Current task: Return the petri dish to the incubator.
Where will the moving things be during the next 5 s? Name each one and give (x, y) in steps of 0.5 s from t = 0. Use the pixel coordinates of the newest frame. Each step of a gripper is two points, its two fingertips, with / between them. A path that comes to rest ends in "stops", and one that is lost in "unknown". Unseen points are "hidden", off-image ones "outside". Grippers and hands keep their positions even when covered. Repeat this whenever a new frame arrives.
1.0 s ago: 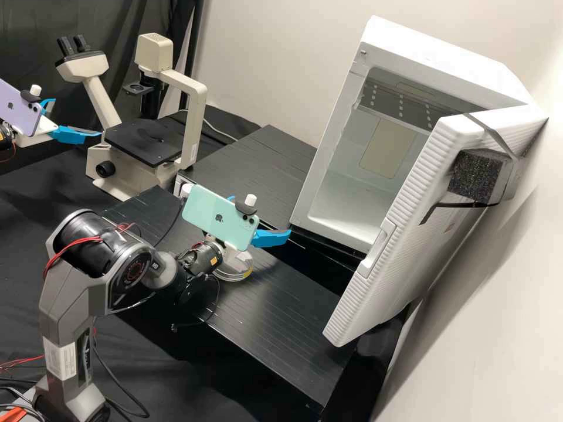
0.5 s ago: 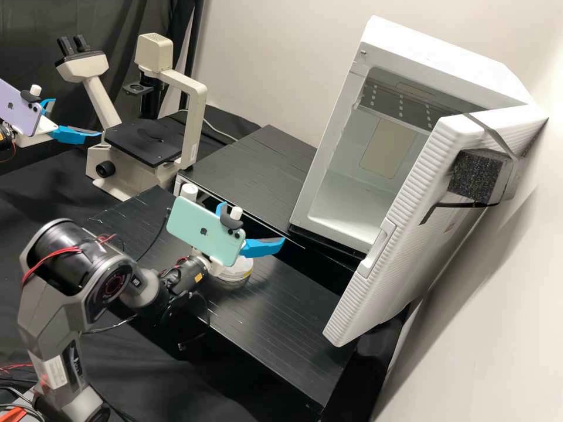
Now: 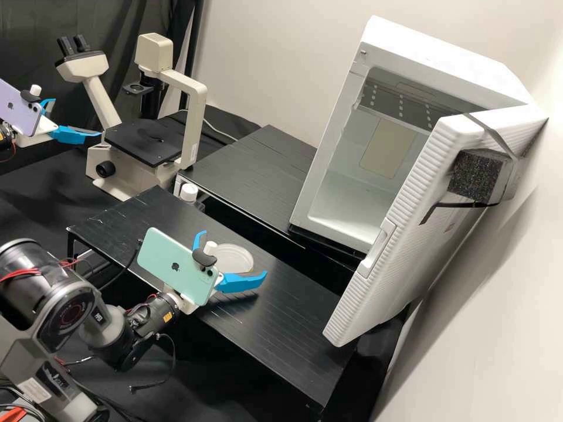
clear petri dish: (231, 263) (231, 263) (231, 263) (231, 263) (229, 258) (226, 256) (238, 257) (260, 253) (298, 240) (335, 228) (357, 221)
robot's right gripper: (263, 277)/(205, 236) (262, 284)/(204, 243) (252, 279)/(192, 240) (245, 269)/(208, 246) (246, 271)/(209, 248) (246, 272)/(209, 249) (247, 271)/(209, 247) (281, 257)/(243, 231) (348, 232)/(311, 206) (387, 224)/(351, 198) (388, 225)/(355, 200)

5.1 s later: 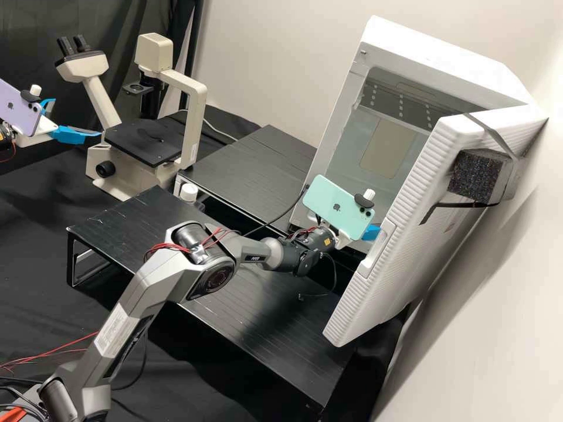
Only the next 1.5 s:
robot's right gripper: (388, 226)/(356, 201) (400, 237)/(350, 198) (396, 233)/(345, 197) (394, 242)/(343, 199)

